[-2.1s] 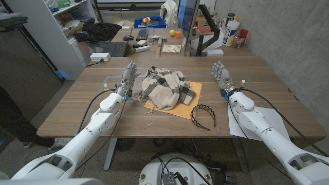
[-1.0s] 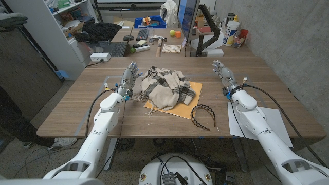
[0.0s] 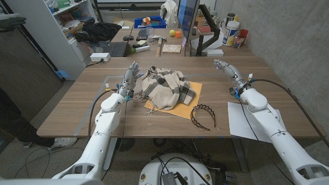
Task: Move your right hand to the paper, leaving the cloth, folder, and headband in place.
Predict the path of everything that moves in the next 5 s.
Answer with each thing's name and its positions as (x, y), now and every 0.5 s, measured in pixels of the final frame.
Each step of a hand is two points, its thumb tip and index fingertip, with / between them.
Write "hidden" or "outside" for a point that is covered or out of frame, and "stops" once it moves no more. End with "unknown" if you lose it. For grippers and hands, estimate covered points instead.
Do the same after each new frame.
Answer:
right robot hand: (216, 68)/(214, 60) (218, 68)/(213, 61) (218, 67)/(213, 61) (218, 67)/(213, 63) (217, 69)/(213, 65) (218, 70)/(214, 66) (219, 71)/(217, 67) (221, 73)/(220, 69) (223, 75)/(222, 71) (227, 77)/(225, 73) (229, 78)/(228, 75)

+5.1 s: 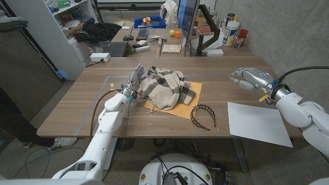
right robot hand: (229, 78)/(228, 76) (232, 79)/(231, 78) (235, 81)/(234, 80) (238, 83)/(238, 82) (241, 86)/(242, 85) (244, 88)/(244, 87) (246, 90)/(246, 89) (247, 91)/(247, 90) (247, 94)/(247, 92) (247, 96)/(247, 95) (247, 98)/(247, 97)

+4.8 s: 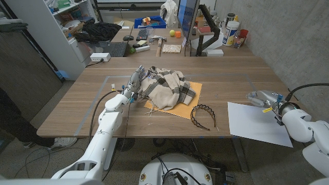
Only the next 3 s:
right robot hand: (247, 98)/(247, 96) (248, 100)/(247, 98) (247, 101)/(247, 100) (247, 102)/(246, 101) (246, 104)/(247, 102) (247, 106)/(248, 103) (247, 107)/(249, 103)

